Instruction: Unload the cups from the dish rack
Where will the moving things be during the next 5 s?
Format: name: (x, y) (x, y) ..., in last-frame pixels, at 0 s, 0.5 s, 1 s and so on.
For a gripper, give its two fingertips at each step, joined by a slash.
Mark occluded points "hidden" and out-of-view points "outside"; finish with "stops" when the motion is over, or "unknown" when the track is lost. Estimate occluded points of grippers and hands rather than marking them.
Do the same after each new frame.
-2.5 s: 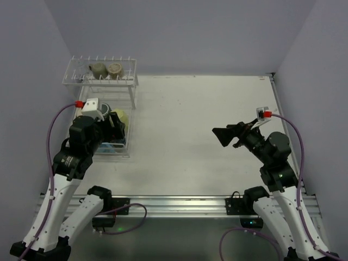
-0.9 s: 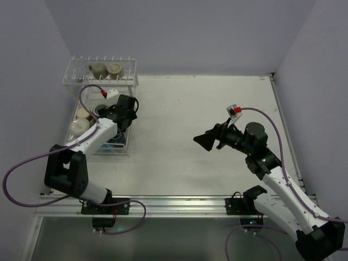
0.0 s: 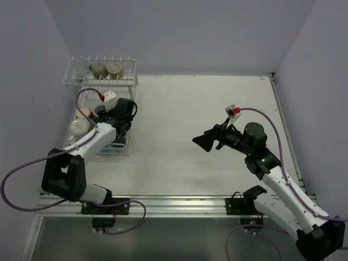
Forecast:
pale yellow mug: hidden (121, 119) (132, 109) (151, 115) (162, 120) (167, 125) (207, 110) (227, 110) (229, 112) stops
robot's left gripper: (109, 123)/(122, 116) (108, 119)/(122, 111) (118, 109)/(131, 102) (146, 112)/(153, 108) (155, 119)/(160, 115) (152, 118)/(161, 116) (128, 116)/(145, 119) (125, 126)/(143, 130) (124, 125)/(142, 129) (122, 117)/(141, 119) (112, 65)/(134, 60)
robot's right gripper: (193, 138)/(203, 133) (190, 137)/(199, 132) (179, 135)/(185, 133) (167, 132)/(171, 129) (161, 125)/(163, 124) (163, 127)/(164, 127) (202, 105)/(203, 105) (221, 107)/(223, 107) (220, 111)/(224, 111) (218, 100)/(234, 102) (199, 120)/(211, 119)

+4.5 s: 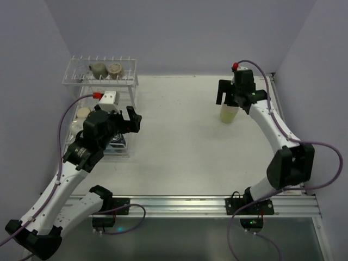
speckled beige cup: (115, 70) hidden hidden hidden hidden hidden hidden (123, 64) (158, 96) (165, 105) (171, 114)
robot's left gripper: (121, 115)/(141, 116) (112, 64)/(133, 59) (109, 70)/(127, 65) (107, 70)/(123, 66) (106, 73)/(122, 69) (109, 72)/(121, 69) (106, 66)/(119, 62) (116, 68)/(128, 63) (153, 100)/(160, 98) (161, 109)/(165, 110) (168, 117)/(172, 119)
robot's right gripper: (218, 100)/(235, 102) (198, 121)/(210, 120) (196, 120)/(206, 118) (195, 121)/(205, 119) (194, 122)/(204, 120) (193, 122)/(203, 121) (189, 122)/(199, 121) (181, 114)/(188, 113) (172, 114)/(175, 111) (173, 114)/(173, 113) (171, 113)/(170, 113)

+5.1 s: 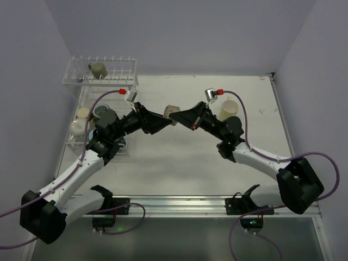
speckled beige cup: (172, 115) (176, 120) (189, 111) (206, 115) (206, 117) (206, 118) hidden hidden hidden hidden hidden
robot's left gripper: (167, 118)/(172, 120) (147, 117)/(161, 123) (117, 120)/(137, 122) (115, 122)/(135, 124) (115, 122)/(135, 123) (108, 88)/(130, 84) (93, 67)/(112, 60) (90, 72)/(107, 66) (90, 73)/(106, 67) (91, 71)/(104, 67) (93, 68)/(105, 63)
robot's right gripper: (170, 114)/(170, 114) (172, 118)/(173, 118) (186, 115)/(187, 114) (200, 114)/(201, 114) (199, 121)/(204, 120) (186, 106)/(201, 105) (186, 126)/(197, 124) (183, 125)/(194, 122) (182, 126)/(193, 124) (181, 128)/(192, 125) (179, 129)/(190, 126)

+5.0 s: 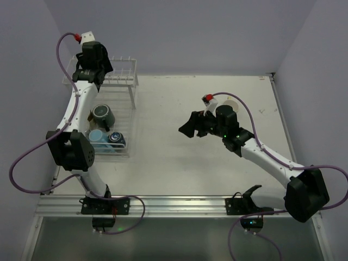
small olive-grey mug: hidden hidden (142, 79) (164, 97) (173, 96) (175, 100) (178, 106) (177, 113) (179, 113) (183, 116) (186, 116)
robot's left gripper: (93, 69)/(105, 64) (95, 68)/(108, 62) (127, 77)/(137, 73) (161, 99)/(166, 97) (169, 100)/(172, 98) (172, 103)/(175, 101) (174, 109)/(177, 106) (162, 107)/(171, 107) (126, 110)/(146, 112) (118, 119)/(139, 122) (117, 119)/(138, 120)
robot's right gripper: (180, 129)/(190, 126) (177, 123)/(187, 121) (174, 111)/(179, 108) (169, 113)/(172, 109) (169, 114)/(173, 109) (174, 112)/(178, 106) (173, 112)/(175, 109) (172, 115)/(173, 114) (169, 111)/(171, 110) (177, 117)/(178, 117) (176, 120)/(187, 117)

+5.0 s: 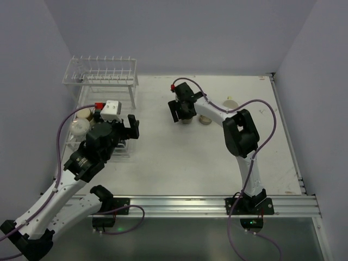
clear glass tumbler: (80, 72) (80, 72) hidden hidden hidden hidden hidden (128, 85) (153, 108) (163, 112) (161, 115)
robot's left gripper: (117, 119)/(138, 120) (110, 80)/(133, 76) (73, 72)/(91, 61) (67, 66)/(83, 56) (73, 66)/(85, 59) (76, 64)/(85, 58) (71, 49)/(80, 43) (123, 83)/(128, 79) (149, 104)/(151, 103) (160, 108)/(161, 107) (149, 106)/(157, 106)
robot's right gripper: (176, 120)/(187, 117) (176, 118)/(189, 115) (179, 137)/(190, 134) (177, 138)/(187, 135) (177, 138)/(187, 135) (176, 137)/(186, 134) (172, 128)/(181, 124) (172, 118)/(177, 114) (167, 117)/(172, 113) (162, 117)/(164, 115) (161, 118)/(161, 118)

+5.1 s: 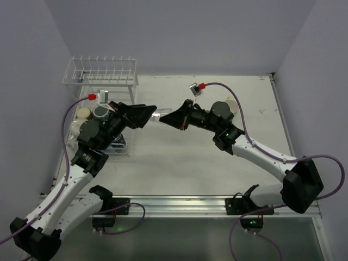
clear glass tumbler: (161, 115) (161, 104) (169, 114) (171, 117) (171, 118) (171, 118) (171, 118) (171, 118) (171, 118) hidden hidden
dark blue patterned cup: (117, 140) (117, 140) (117, 140) (117, 140) (117, 140) (117, 140) (117, 140) (117, 140) (117, 140) (117, 135) (117, 129)
robot's left gripper: (146, 105)/(155, 105) (116, 113)/(136, 113) (108, 126)/(129, 125) (109, 127)/(130, 126) (112, 131)/(132, 128) (111, 133)/(128, 128) (107, 138)/(122, 130) (110, 137)/(123, 130) (111, 136)/(121, 131) (107, 134)/(116, 129) (108, 122)/(117, 117)
robot's right gripper: (160, 119)/(161, 119) (158, 106)/(158, 106) (165, 118)/(165, 117) (166, 120)/(168, 119) (161, 122)/(170, 116) (161, 116)/(173, 109) (165, 129)/(176, 123) (165, 128)/(176, 122) (165, 128)/(176, 122) (160, 129)/(171, 123) (146, 126)/(154, 123)

